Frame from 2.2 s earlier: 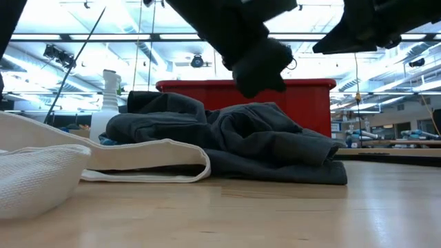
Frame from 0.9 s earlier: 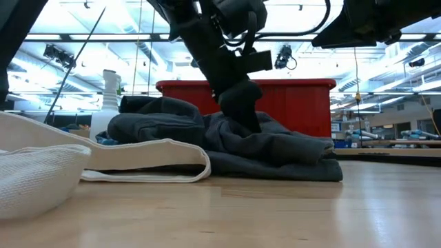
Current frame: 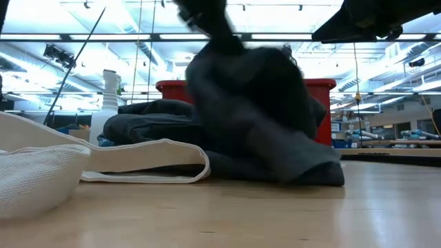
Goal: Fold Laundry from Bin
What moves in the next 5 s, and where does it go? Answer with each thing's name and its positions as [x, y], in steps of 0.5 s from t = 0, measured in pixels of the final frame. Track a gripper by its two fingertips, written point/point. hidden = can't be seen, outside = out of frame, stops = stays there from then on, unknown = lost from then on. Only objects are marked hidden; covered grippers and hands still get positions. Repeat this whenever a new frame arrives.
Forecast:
dark gray shorts: [241, 123] [237, 127] [233, 132] [231, 135] [230, 135] [237, 130] [239, 119] [224, 123] [214, 121] [205, 124] [189, 124]
robot's left gripper: [234, 56]/[235, 56] [216, 113]/[217, 116] [228, 53]/[232, 56] [274, 78]/[281, 89] [291, 102]/[290, 121] [294, 103]/[294, 104] [283, 37]/[284, 37] [214, 47]/[215, 47] [169, 50]/[170, 48] [152, 61]/[153, 60] [115, 59]/[119, 57]
robot's right gripper: [313, 39]/[322, 41] [311, 47]/[318, 50] [312, 51]/[317, 54] [322, 18]/[331, 21] [326, 12]/[335, 16] [326, 13]/[335, 16] [331, 8]/[338, 12] [331, 8]/[339, 12] [326, 11]/[335, 15] [315, 30]/[320, 35] [313, 30]/[318, 35]

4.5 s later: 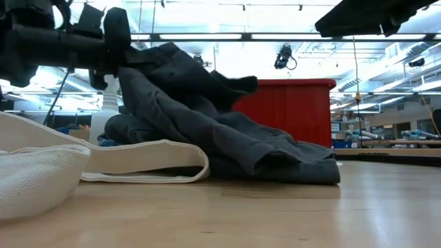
dark gray shorts: [205, 124] [189, 124] [182, 124] [181, 124] [182, 124] [182, 123] [187, 121] [207, 116] [208, 116] [209, 116] [212, 121]
blue plaid garment: [181, 153] [174, 153] [171, 153] [171, 153] [171, 153] [172, 153] [174, 153] [181, 153] stops
robot's left gripper: [152, 61]/[153, 60] [115, 59]/[119, 57] [118, 12]/[130, 9] [174, 32]/[170, 22] [201, 118]/[163, 143] [231, 142]/[205, 174] [237, 107]/[237, 108] [264, 81]/[265, 81] [265, 80]/[266, 80] [266, 80]/[266, 80] [282, 76]/[282, 76]
robot's right gripper: [315, 30]/[320, 35] [313, 30]/[318, 35] [299, 76]/[304, 80] [298, 86]/[298, 90] [294, 99]/[296, 101] [298, 86]/[299, 90] [308, 74]/[307, 78] [312, 78]/[312, 72] [324, 164]/[315, 149] [317, 177]/[315, 172] [333, 163]/[330, 163]

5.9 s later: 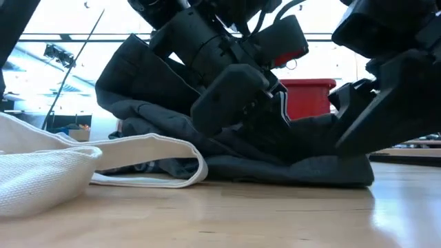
dark gray shorts: [217, 130] [217, 130] [217, 130] [217, 130] [220, 130] [222, 130] [222, 130] [222, 131] [227, 134] [240, 141] [251, 146]
blue plaid garment: [189, 156] [189, 156] [189, 156] [189, 156] [193, 156] [194, 156] [194, 156] [194, 156] [195, 156] [198, 156] [199, 156]
robot's left gripper: [308, 160]/[308, 161] [307, 158]/[307, 164] [306, 159]/[305, 167] [306, 158]/[306, 166] [301, 163]/[299, 172] [324, 109]/[322, 113] [267, 92]/[264, 96] [260, 110]/[259, 114] [220, 112]/[219, 117] [183, 58]/[183, 62] [216, 70]/[212, 67]
robot's right gripper: [338, 152]/[318, 152] [371, 136]/[362, 125] [379, 154]/[374, 140] [334, 159]/[337, 147] [351, 164]/[358, 166] [360, 161]/[365, 162] [385, 155]/[390, 156] [321, 115]/[325, 115] [328, 180]/[333, 174] [346, 181]/[349, 176] [343, 161]/[345, 159]

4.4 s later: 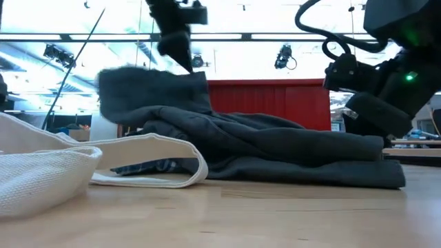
dark gray shorts: [234, 136] [249, 145] [254, 147] [254, 147] [251, 147] [247, 146] [236, 123] [227, 112] [219, 102] [207, 82] [193, 59]
blue plaid garment: [197, 156] [199, 156] [200, 156] [200, 156] [200, 156] [200, 156] [195, 153] [194, 152] [195, 152] [198, 151] [215, 151]
robot's left gripper: [191, 65]/[190, 70] [210, 54]/[209, 50] [283, 103]/[281, 110] [353, 96]/[367, 101] [374, 136]/[394, 166] [355, 170]/[356, 174] [288, 97]/[288, 98] [258, 70]/[258, 70] [240, 52]/[239, 52] [236, 32]/[235, 32] outside
robot's right gripper: [344, 180]/[347, 175] [345, 168]/[348, 165] [330, 110]/[334, 113] [340, 76]/[344, 81] [344, 73]/[347, 78] [349, 59]/[351, 66] [338, 43]/[335, 32] [323, 68]/[320, 45] [291, 121]/[291, 87] [287, 120]/[289, 98] outside

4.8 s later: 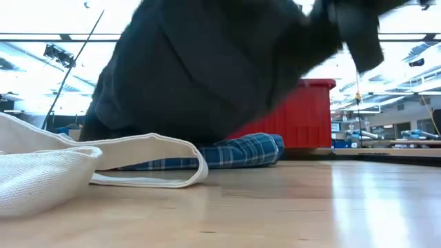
dark gray shorts: [196, 65] [189, 48] [208, 17] [211, 27] [205, 28] [220, 55] [227, 87] [227, 95] [227, 98] [226, 101] [221, 100]
blue plaid garment: [201, 151] [235, 152] [241, 153] [241, 153] [241, 153] [241, 153] [235, 155] [229, 156] [225, 157] [220, 157] [216, 157]
robot's left gripper: outside outside outside outside outside outside outside outside [213, 14]/[213, 14] [210, 30]/[210, 29] [212, 27]/[212, 26]
robot's right gripper: [273, 41]/[274, 38] outside outside outside outside outside outside [279, 1]/outside [273, 32]/[274, 31] [288, 20]/[293, 16] [249, 73]/[255, 73]

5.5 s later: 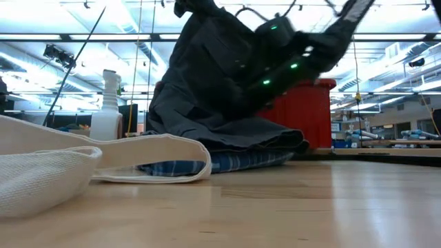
dark gray shorts: [214, 98] [194, 95] [193, 93] [197, 89] [198, 102] [198, 115] [196, 128] stops
blue plaid garment: [212, 157] [191, 158] stops
robot's left gripper: [217, 16]/[218, 15] [216, 15]/[216, 14] [210, 17]/[210, 17] [218, 2]/[218, 1] [220, 32]/[221, 31] [243, 79]/[244, 78] [241, 127]/[242, 128] [224, 65]/[220, 57] [189, 98]/[185, 103] [180, 32]/[182, 27] [192, 41]/[195, 37]
robot's right gripper: [215, 114]/[225, 115] [176, 126]/[187, 126] [209, 146]/[217, 143] [206, 121]/[216, 121] [240, 123]/[247, 122] [283, 100]/[288, 103] [286, 96]/[292, 100] [286, 94]/[291, 98] [264, 104]/[270, 107] [253, 44]/[260, 52] [247, 41]/[254, 46]

